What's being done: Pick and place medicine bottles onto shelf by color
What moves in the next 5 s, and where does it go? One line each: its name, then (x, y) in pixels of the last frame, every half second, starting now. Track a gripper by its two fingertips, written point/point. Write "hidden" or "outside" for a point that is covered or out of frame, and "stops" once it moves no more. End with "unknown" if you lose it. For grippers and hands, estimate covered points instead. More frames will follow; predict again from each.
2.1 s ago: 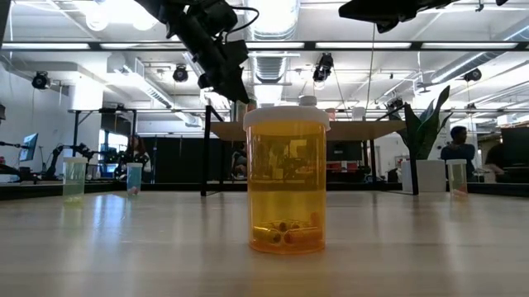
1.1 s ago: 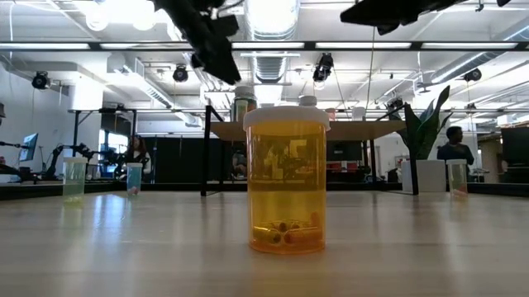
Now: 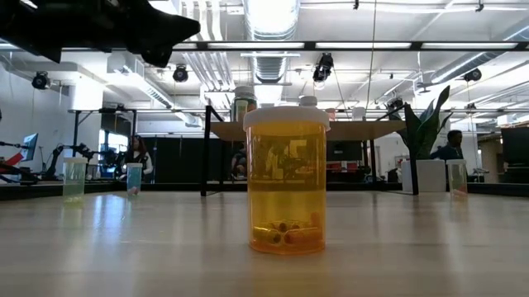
small white bottle: hidden hidden hidden (318, 42) (296, 81) (281, 109) stops
robot's left gripper: (198, 26)/(198, 26) (200, 23)/(199, 23) (200, 22)/(200, 22) (197, 19)/(197, 19) (193, 30)/(193, 30) (195, 33)/(195, 32) (196, 32)/(196, 31) (196, 31)/(196, 31) (196, 33)/(196, 33) (191, 54)/(191, 54) (148, 105)/(148, 103)
robot's right gripper: outside outside outside outside/(417, 12) (285, 80)/(290, 84) (277, 105)/(283, 108) (279, 110)/(285, 112) (279, 110)/(289, 113) (302, 45)/(306, 49) (315, 31)/(315, 33) (319, 33)/(319, 34)

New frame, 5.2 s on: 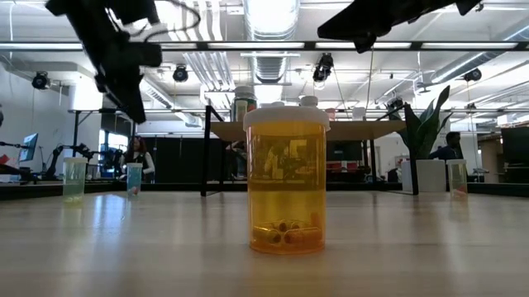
blue pill bottle: (134, 179) (134, 179) (134, 179) (128, 165) (122, 150) (203, 92) (271, 128) (291, 171) stops
robot's left gripper: (141, 122)/(143, 120) (137, 152)/(140, 152) (134, 162)/(136, 164) (134, 166)/(134, 167) (125, 138)/(123, 137) (199, 60)/(197, 55) (277, 124)/(275, 122) (288, 155)/(286, 156) (287, 162)/(285, 164) (288, 161)/(286, 162) (287, 106)/(284, 102)
robot's right gripper: (319, 30)/(319, 32) (319, 31)/(319, 32) (319, 31)/(319, 32) (319, 31)/(319, 32) (321, 35)/(321, 36) (365, 24)/(364, 26) (371, 19)/(370, 20) (371, 20)/(370, 21) (371, 19)/(370, 21) (372, 20)/(371, 21) (374, 33)/(373, 34)

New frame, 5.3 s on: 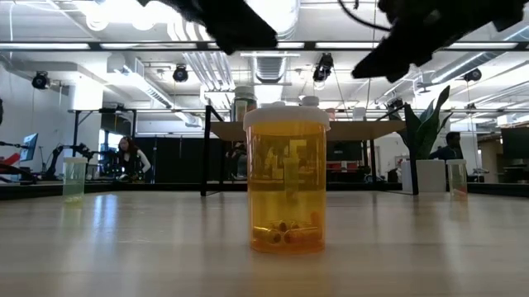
blue pill bottle: (291, 175) (291, 175) (291, 175) (291, 175) (296, 150) (309, 99) (311, 103) (312, 108) (313, 111) stops
robot's left gripper: (276, 48)/(274, 41) (199, 8)/(196, 3) (186, 27)/(183, 23) (186, 29)/(183, 24) stops
robot's right gripper: (355, 67)/(352, 71) (313, 111)/(313, 119) (293, 147)/(298, 149) (287, 165)/(291, 166) (287, 116)/(290, 119) (306, 84)/(311, 86) (304, 105)/(309, 106) (311, 104)/(318, 105) (315, 96)/(327, 98) (356, 63)/(365, 67) (390, 88)/(391, 90)

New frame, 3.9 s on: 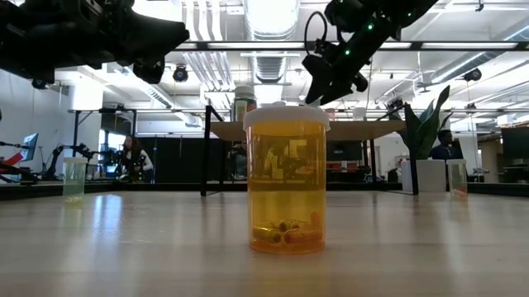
pale yellow pill bottle: (457, 178) (457, 178) (457, 178) (457, 178) (457, 178) (458, 178) (458, 178) (436, 153) (394, 114) (373, 112) (352, 111)
robot's right gripper: (310, 101)/(321, 103) (349, 59)/(360, 63) (384, 85)/(386, 87) (421, 110)/(426, 112) (451, 144)/(462, 143) (457, 159)/(468, 158) (454, 161)/(462, 161) (451, 156)/(456, 156) (370, 56)/(374, 60) (343, 91)/(348, 92) (345, 103)/(350, 104)

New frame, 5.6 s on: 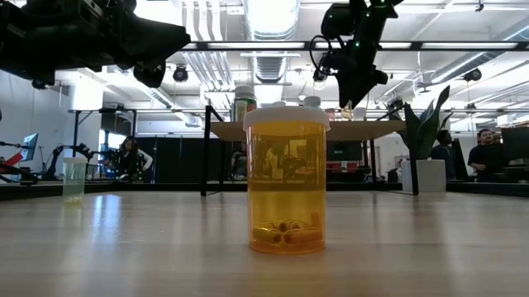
amber pill bottle: (287, 179) (287, 179) (287, 179) (287, 179) (287, 179) (287, 179) (287, 178) (306, 115) (350, 45) (373, 85) (371, 102)
robot's left gripper: (188, 37)/(185, 33) (188, 37)/(185, 33) (187, 45)/(183, 41) stops
robot's right gripper: (344, 108)/(351, 109) (342, 102)/(353, 103) (332, 51)/(336, 56) (327, 30)/(323, 42) (378, 24)/(318, 79) (315, 77)/(259, 114) (298, 121)/(253, 141) (306, 59)/(271, 86) (350, 24)/(354, 29) (370, 84)/(384, 83) (362, 100)/(375, 98)

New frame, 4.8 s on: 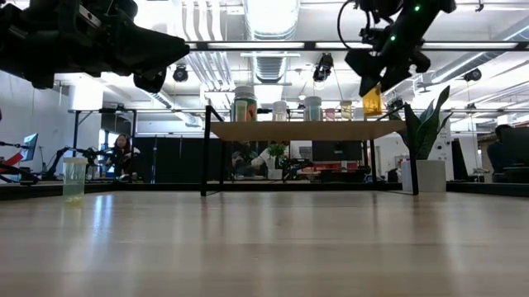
amber pill bottle: (371, 99) (371, 106) stops
green pill bottle: (74, 180) (74, 180) (74, 180) (74, 180) (74, 180) (74, 180) (74, 180) (75, 178) (77, 176) (118, 159) (184, 132)
robot's left gripper: (187, 48)/(184, 44) (187, 48)/(184, 44) (187, 48)/(184, 44) (184, 41)/(180, 36) (169, 49)/(164, 45) (89, 104)/(81, 99) (79, 142)/(56, 143) (83, 161)/(61, 164) (80, 165)/(66, 167) (122, 117)/(114, 116) (228, 62)/(225, 60)
robot's right gripper: (363, 94)/(376, 93) (362, 103)/(375, 102) (357, 105)/(376, 105) (360, 76)/(370, 75) (338, 50)/(338, 50) stops

